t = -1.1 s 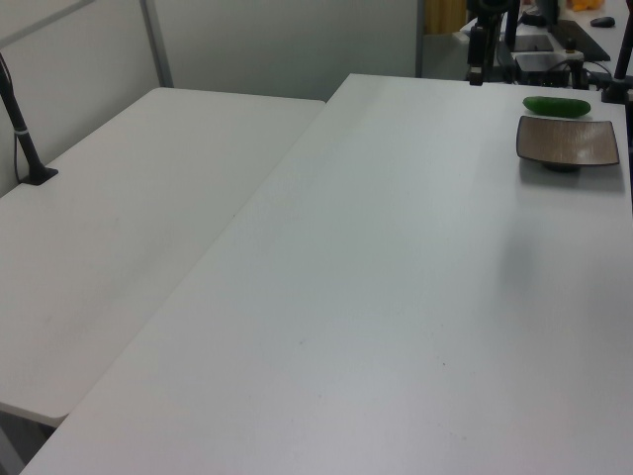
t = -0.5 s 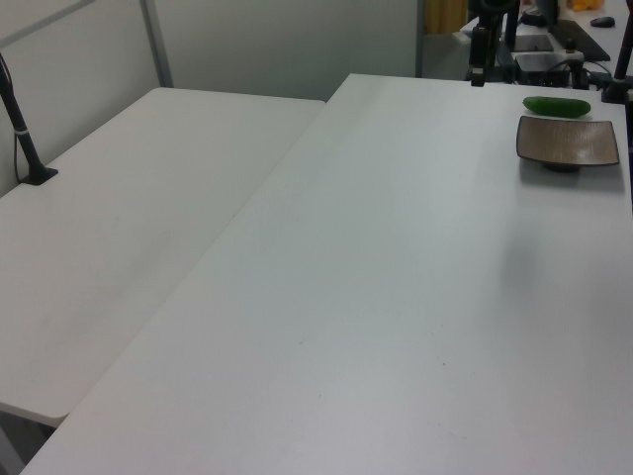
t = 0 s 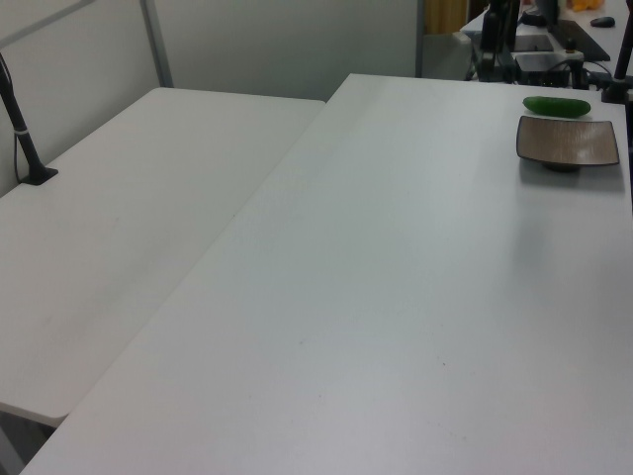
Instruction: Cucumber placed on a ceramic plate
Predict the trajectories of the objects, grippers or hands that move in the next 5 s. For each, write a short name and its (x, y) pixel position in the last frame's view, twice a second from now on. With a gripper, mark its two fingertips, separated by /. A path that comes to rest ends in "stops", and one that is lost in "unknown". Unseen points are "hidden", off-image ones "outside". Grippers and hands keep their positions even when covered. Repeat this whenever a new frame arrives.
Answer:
green cucumber: (557, 107) (557, 107) (557, 107) (557, 107) (557, 107) (557, 107) (556, 107) (551, 96) (548, 76) (563, 90) (562, 130)
gripper: (497, 54)/(488, 72) (521, 34)/(515, 52) (555, 33)/(551, 53) (559, 50)/(551, 72) (559, 78)/(549, 102) (556, 96)/(548, 119) (551, 101)/(548, 114) (541, 98)/(537, 110) (544, 66)/(540, 75) (553, 93)/(551, 100) (555, 129)/(553, 136)

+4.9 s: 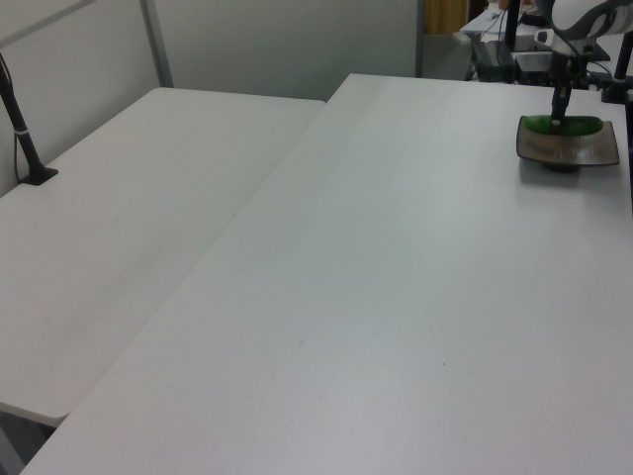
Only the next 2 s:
green cucumber: (563, 126) (561, 144) stops
gripper: (555, 127)/(554, 134) (554, 121)/(553, 134) (537, 88)/(529, 95) (538, 57)/(528, 59) (512, 52)/(499, 65)

